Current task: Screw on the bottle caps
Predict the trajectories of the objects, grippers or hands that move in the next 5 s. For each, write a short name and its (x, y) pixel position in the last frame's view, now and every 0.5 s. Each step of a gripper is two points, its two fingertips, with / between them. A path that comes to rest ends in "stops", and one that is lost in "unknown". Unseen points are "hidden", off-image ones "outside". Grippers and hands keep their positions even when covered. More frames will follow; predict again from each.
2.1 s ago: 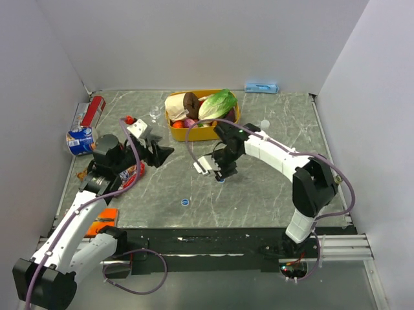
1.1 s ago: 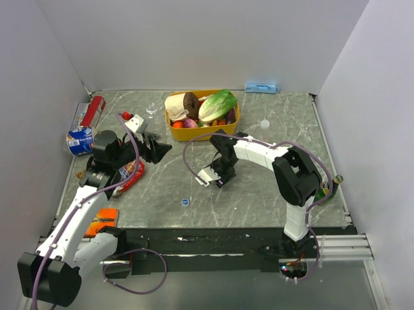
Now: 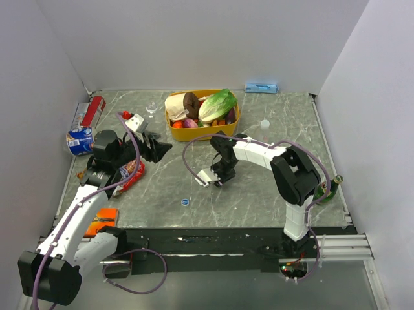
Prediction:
clear plastic bottle: (154, 129) (172, 156) (183, 182) (181, 183) (181, 183) (180, 182) (178, 179) (176, 177) (174, 175) (173, 175) (176, 177)
robot's left gripper: (161, 136)/(171, 145) (186, 157)/(191, 171) (190, 180)/(192, 196) (190, 179)/(192, 195) (191, 180)/(193, 195) (188, 180)/(192, 196) (185, 174)/(192, 188) (182, 171)/(190, 183) (175, 167)/(185, 179) stops
robot's right gripper: (223, 183)/(218, 178) (225, 165)/(222, 157) (215, 177)/(212, 168) (207, 175)/(203, 167) (204, 179)/(199, 171) (200, 177)/(197, 169) (193, 165)/(193, 157) (190, 161)/(191, 153) (190, 159)/(192, 152) (189, 158)/(192, 149) (199, 165)/(204, 147)

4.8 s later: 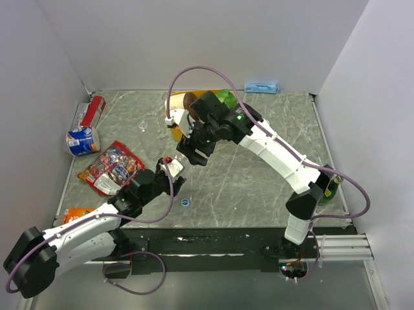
clear plastic bottle: (173, 174) (182, 182) (185, 184) (185, 183) (184, 177) (182, 171) (185, 173) (187, 178) (187, 178) (186, 175) (185, 165)
blue and white bottle cap: hidden (201, 170) (206, 174) hidden hidden hidden (206, 163) (209, 170) hidden (204, 161) hidden
robot's left gripper: (175, 167)/(186, 178) (184, 178)/(190, 192) (192, 182)/(195, 197) (193, 182)/(195, 197) (190, 175)/(195, 190) (180, 168)/(189, 180) (185, 169)/(193, 181) (193, 176)/(193, 192) (193, 176)/(193, 192) (192, 175)/(193, 190) (184, 167)/(193, 178)
robot's right gripper: (192, 163)/(198, 145) (220, 154)/(221, 134) (220, 192)/(206, 174) (212, 186)/(203, 175) (203, 171)/(200, 163) (194, 155)/(197, 150) (189, 130)/(196, 122) (221, 175)/(213, 157) (216, 181)/(206, 168) (211, 175)/(206, 167) (196, 149)/(198, 144)

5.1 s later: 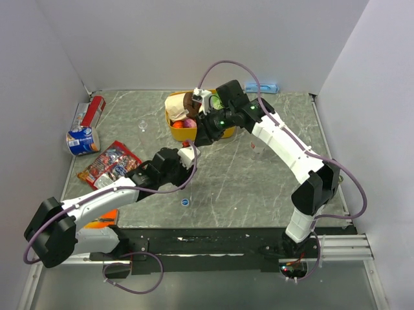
clear plastic bottle: (185, 161) (185, 159) (185, 160) (185, 163) (187, 171) (188, 175) (188, 174) (187, 172) (186, 167) (189, 164) (189, 171)
blue and white bottle cap: hidden hidden hidden (196, 144) (204, 159) (211, 169) hidden (201, 158) (202, 152) (205, 147) (210, 160)
robot's left gripper: (181, 167)/(191, 177) (184, 169)/(194, 178) (192, 170)/(201, 179) (195, 168)/(203, 179) (197, 176)/(196, 190) (196, 179)/(194, 194) (197, 176)/(195, 191) (194, 172)/(195, 186) (181, 162)/(189, 173) (187, 160)/(195, 172) (193, 170)/(195, 184)
robot's right gripper: (194, 145)/(198, 142) (190, 141)/(195, 138) (192, 144)/(197, 137) (203, 156)/(211, 137) (221, 166)/(215, 145) (221, 176)/(210, 159) (216, 177)/(207, 165) (209, 168)/(205, 161) (199, 153)/(202, 148) (196, 138)/(204, 131) (221, 169)/(215, 147)

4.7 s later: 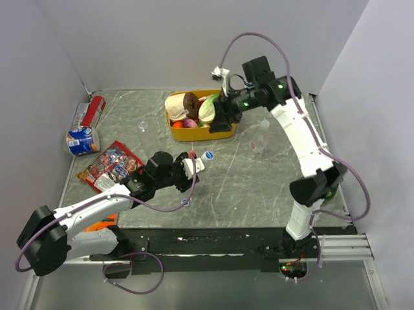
clear plastic bottle: (190, 169) (189, 173) (189, 174) (189, 173) (189, 162) (188, 168) (187, 178) (188, 175) (189, 165) (191, 158) (190, 165)
blue and white bottle cap: (208, 155) (210, 164) hidden hidden (207, 141) (209, 158) (210, 174) hidden hidden (210, 146) (214, 162)
robot's left gripper: (192, 166)/(198, 179) (196, 172)/(196, 187) (196, 175)/(195, 190) (195, 174)/(195, 189) (176, 152)/(184, 164) (186, 165)/(190, 179) (192, 179)/(191, 194) (195, 177)/(193, 191) (178, 154)/(186, 166) (188, 154)/(193, 167) (191, 165)/(189, 180)
robot's right gripper: (209, 132)/(215, 121) (218, 173)/(210, 152) (214, 171)/(207, 158) (210, 171)/(205, 163) (200, 147)/(205, 144) (219, 130)/(223, 114) (218, 177)/(209, 162) (211, 178)/(207, 171) (201, 153)/(203, 148) (219, 143)/(222, 130) (219, 165)/(214, 146)

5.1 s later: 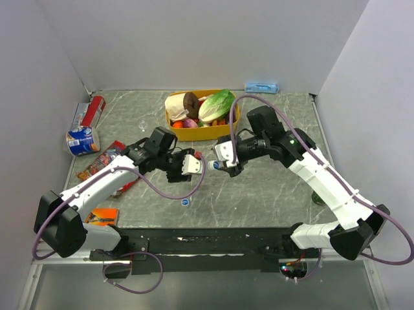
clear plastic bottle: (190, 167) (190, 165) (198, 148) (204, 150) (200, 157) (199, 159) (202, 147) (208, 137) (221, 126) (230, 132) (236, 139)
blue and white bottle cap: (214, 165) (213, 162) hidden (223, 141) (222, 153) (221, 156) hidden hidden hidden hidden hidden
robot's left gripper: (192, 165)/(190, 180) (194, 163)/(192, 178) (183, 139)/(190, 151) (193, 147)/(197, 161) (199, 161)/(196, 175) (199, 161)/(197, 175) (192, 145)/(198, 158) (189, 138)/(205, 154) (188, 152)/(200, 171) (177, 146)/(190, 165) (175, 145)/(188, 163)
robot's right gripper: (217, 168)/(211, 150) (214, 165)/(212, 160) (209, 137)/(214, 135) (217, 117)/(227, 109) (228, 168)/(224, 146) (220, 162)/(217, 152) (213, 139)/(216, 134) (210, 124)/(214, 121) (228, 112)/(232, 106) (232, 131)/(236, 126) (235, 132)/(238, 127)

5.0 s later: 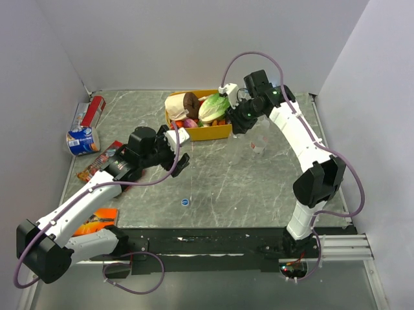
clear plastic bottle: (148, 139) hidden hidden (148, 139) (148, 139) (148, 138) (149, 138) (164, 134) (173, 134) (175, 131) (176, 129)
robot's left gripper: (175, 145)/(188, 163) (174, 143)/(187, 162) (171, 141)/(185, 159) (130, 105)/(153, 115) (124, 137)/(146, 143) (139, 145)/(157, 152) (151, 142)/(159, 148) (165, 145)/(170, 155) (177, 150)/(180, 159) (177, 145)/(183, 161) (181, 141)/(187, 156)
robot's right gripper: (235, 132)/(238, 127) (234, 132)/(239, 127) (232, 134)/(241, 124) (231, 132)/(242, 120) (225, 120)/(239, 103) (227, 119)/(241, 101) (220, 124)/(233, 104) (186, 128)/(193, 112) (168, 130)/(172, 118) (167, 122)/(170, 117) (165, 115)/(168, 110)

